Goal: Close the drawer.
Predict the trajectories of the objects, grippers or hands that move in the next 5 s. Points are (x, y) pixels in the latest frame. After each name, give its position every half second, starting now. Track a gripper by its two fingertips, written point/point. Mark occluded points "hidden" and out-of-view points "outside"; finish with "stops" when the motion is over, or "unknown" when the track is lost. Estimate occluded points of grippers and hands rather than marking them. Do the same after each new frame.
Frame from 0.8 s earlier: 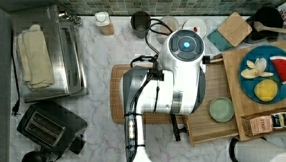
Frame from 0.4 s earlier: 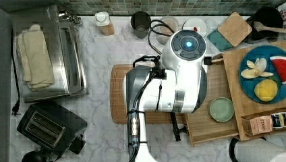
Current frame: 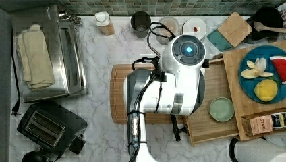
wooden drawer with black handle: (206, 102) (206, 102) (206, 102) (206, 102) (206, 102) (206, 102) (206, 102) (206, 102) (210, 101) (218, 99) (231, 96)
small green bowl: (222, 110) (222, 110) (222, 110) (222, 110) (222, 110) (222, 110) (222, 110) (222, 110) (226, 109) (233, 107) (238, 107)
gripper: (166, 76)/(163, 73) (155, 82)/(152, 80) (137, 83)/(133, 82) (134, 82)/(130, 82) (139, 90)/(135, 90) (142, 100)/(138, 100) (150, 105)/(146, 105) (160, 99)/(156, 99) (170, 101)/(167, 102) (180, 101)/(176, 102) (193, 99)/(189, 100)

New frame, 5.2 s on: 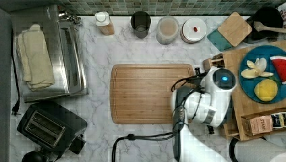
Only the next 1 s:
wooden drawer with black handle: (238, 94) (250, 92) (252, 91)
gripper: (201, 97)/(198, 98) (216, 94)/(212, 95) (216, 95)/(213, 95)

